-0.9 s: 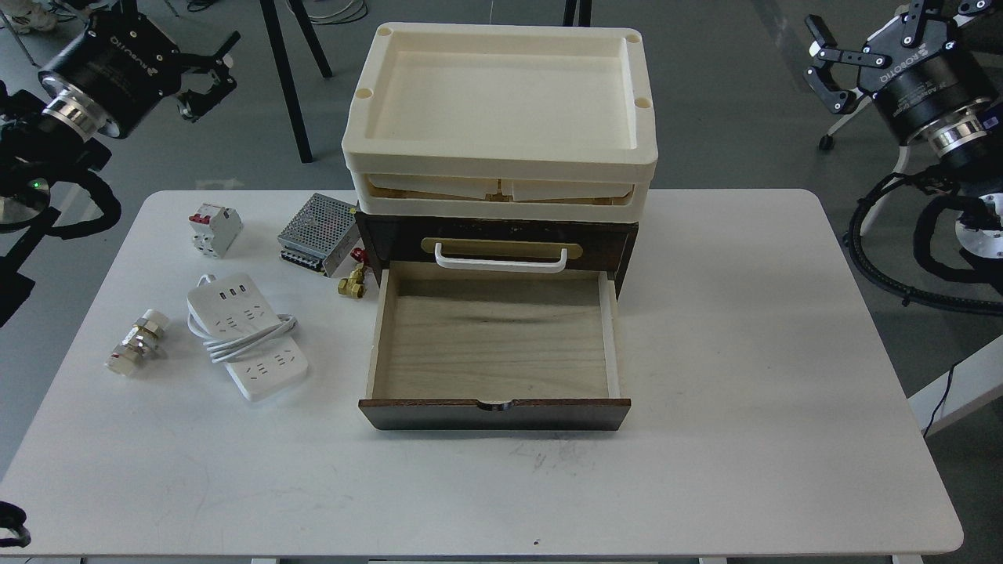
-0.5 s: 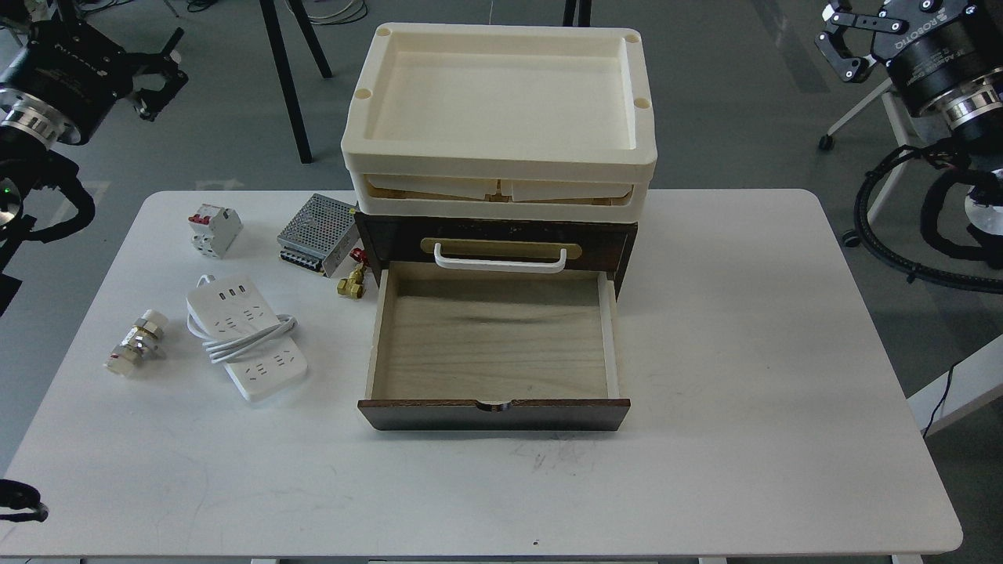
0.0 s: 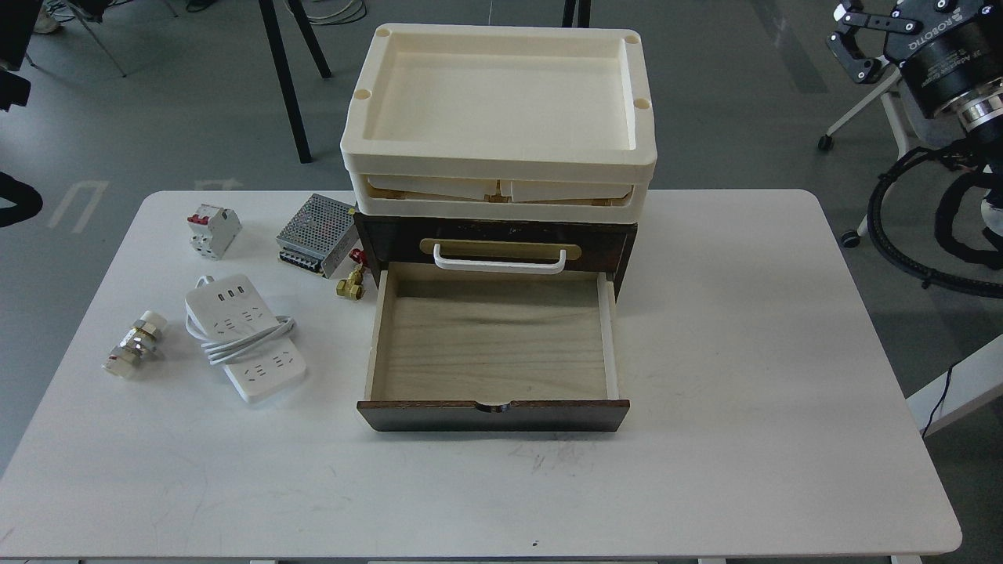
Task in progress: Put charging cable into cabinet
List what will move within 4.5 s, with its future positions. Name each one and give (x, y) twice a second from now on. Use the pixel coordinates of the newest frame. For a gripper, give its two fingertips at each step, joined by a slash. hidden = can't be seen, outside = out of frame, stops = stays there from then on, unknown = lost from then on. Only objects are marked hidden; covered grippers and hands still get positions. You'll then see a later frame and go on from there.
white power strip with coiled cable: (246, 335) (246, 335) (246, 335) (246, 335) (245, 333) (241, 328) (238, 323) (291, 309) (399, 319) (454, 331)
robot's left gripper: outside (223, 45)/(211, 79) (274, 344)/(233, 307) (302, 339)/(266, 314) (285, 341)/(251, 318) (271, 324)/(271, 324) (268, 321)/(268, 321) (315, 250)/(315, 250) (440, 263)/(440, 263) (453, 297)/(452, 298)
robot's right gripper: outside outside/(917, 25) outside/(918, 37) outside/(912, 49) outside/(911, 55) outside/(913, 70) outside/(918, 74) outside/(919, 79) outside/(922, 91) outside/(921, 93)

